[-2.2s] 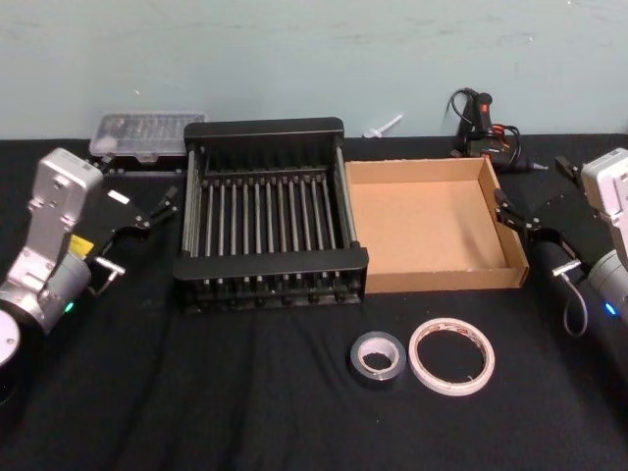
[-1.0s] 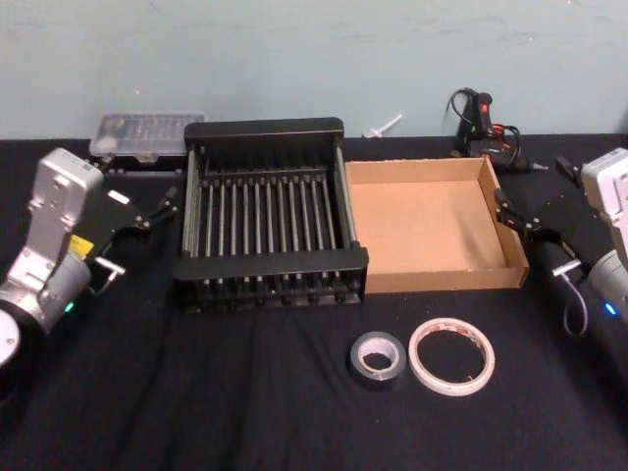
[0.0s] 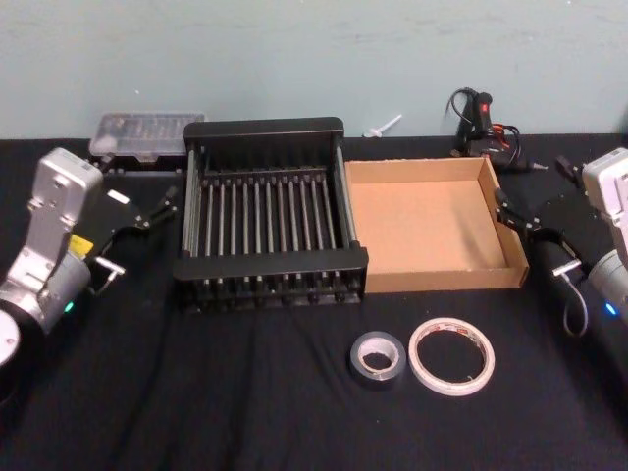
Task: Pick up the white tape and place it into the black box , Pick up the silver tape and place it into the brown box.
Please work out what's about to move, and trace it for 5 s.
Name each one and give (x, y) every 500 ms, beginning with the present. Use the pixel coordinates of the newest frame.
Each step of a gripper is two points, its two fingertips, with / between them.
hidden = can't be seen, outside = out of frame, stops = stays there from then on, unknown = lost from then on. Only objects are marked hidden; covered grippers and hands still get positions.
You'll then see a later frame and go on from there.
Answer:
robot's right gripper: (499, 189)/(556, 161) (494, 197)/(551, 168) (474, 229)/(531, 200) (459, 277)/(511, 248) (450, 322)/(500, 294) (448, 340)/(497, 311) (446, 346)/(494, 318) (447, 344)/(492, 319) (457, 338)/(482, 324) (469, 333)/(475, 330) (471, 326)/(477, 323)

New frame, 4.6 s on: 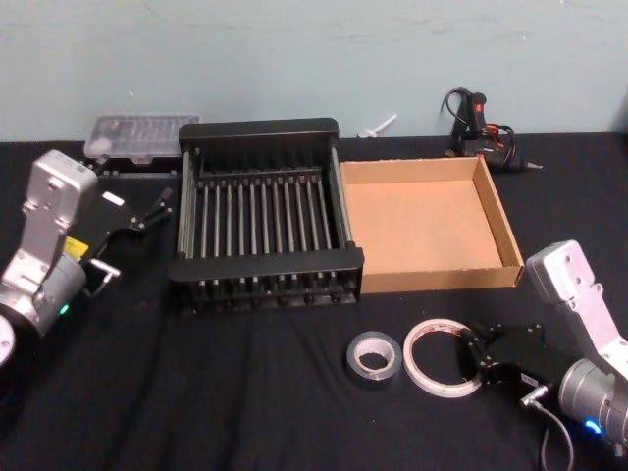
white tape roll: (446, 358) (447, 345) (459, 299) (470, 252) (443, 197) (387, 160) (319, 150) (286, 172) (280, 178) (281, 190) (282, 204)
robot's right gripper: (469, 333)/(475, 330) (472, 320)/(478, 317) (484, 279)/(490, 275) (494, 227)/(501, 224) (473, 169)/(479, 166) (415, 131)/(420, 128) (336, 121)/(341, 117) (299, 143)/(304, 138) (298, 149)/(302, 144) (288, 154)/(307, 135) (279, 163)/(316, 126)

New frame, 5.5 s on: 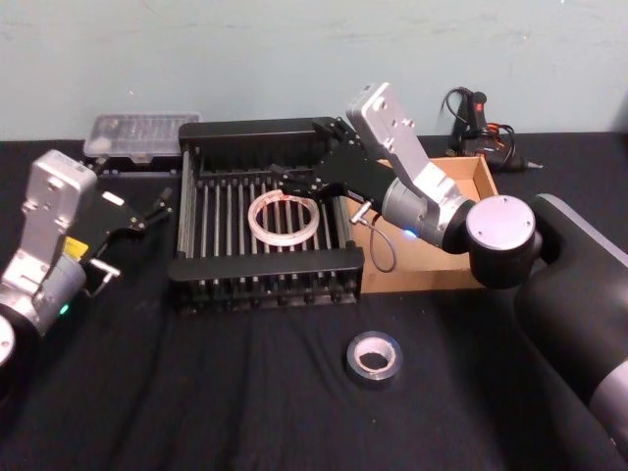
silver tape roll: (374, 360) (374, 360) (374, 360) (374, 360) (374, 360) (374, 360) (375, 360) (377, 360) (378, 358) (381, 354) (384, 350)
robot's right gripper: (278, 165)/(318, 125) (304, 158)/(346, 118) (358, 167)/(403, 129) (402, 215)/(449, 179) (392, 282)/(435, 246) (378, 323)/(417, 284) (371, 343)/(408, 302) (370, 349)/(407, 308) (369, 352)/(405, 311) (371, 348)/(402, 314) (381, 338)/(394, 323)

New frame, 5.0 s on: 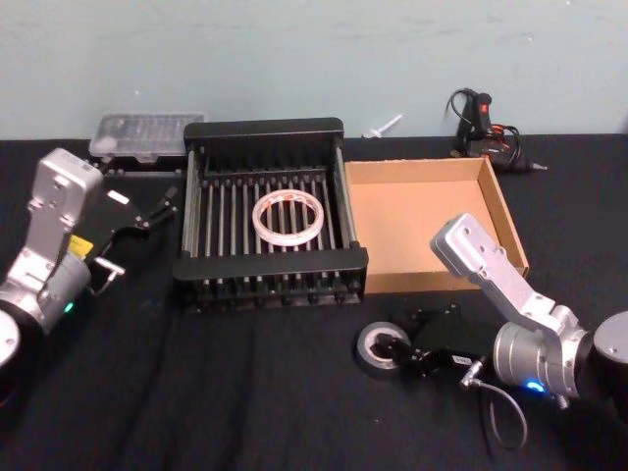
silver tape roll: (384, 350) (387, 345) (403, 324) (432, 274) (441, 215) (428, 177) (412, 176) (410, 188) (408, 204) stops
robot's right gripper: (381, 338)/(394, 323) (386, 334)/(393, 327) (405, 307)/(412, 300) (437, 261)/(445, 255) (456, 195)/(465, 190) (441, 155)/(450, 151) (425, 166)/(434, 163) (424, 172)/(432, 168) (414, 174)/(439, 164) (405, 178)/(449, 161) (404, 178)/(450, 160)

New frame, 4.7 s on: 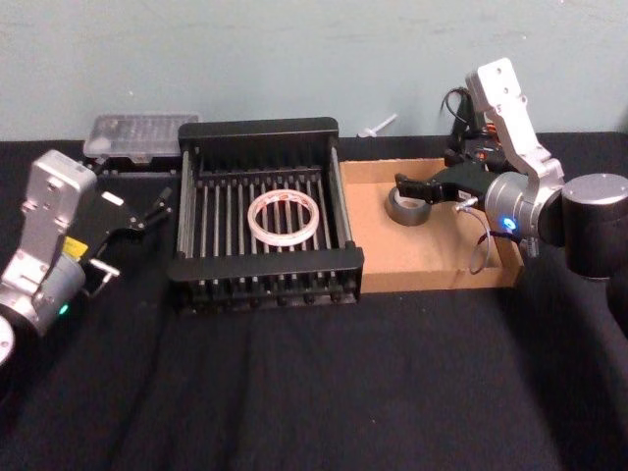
robot's right gripper: (404, 178)/(450, 160) (406, 174)/(452, 156) (421, 157)/(473, 137) (431, 179)/(485, 159) (428, 199)/(480, 179) stops

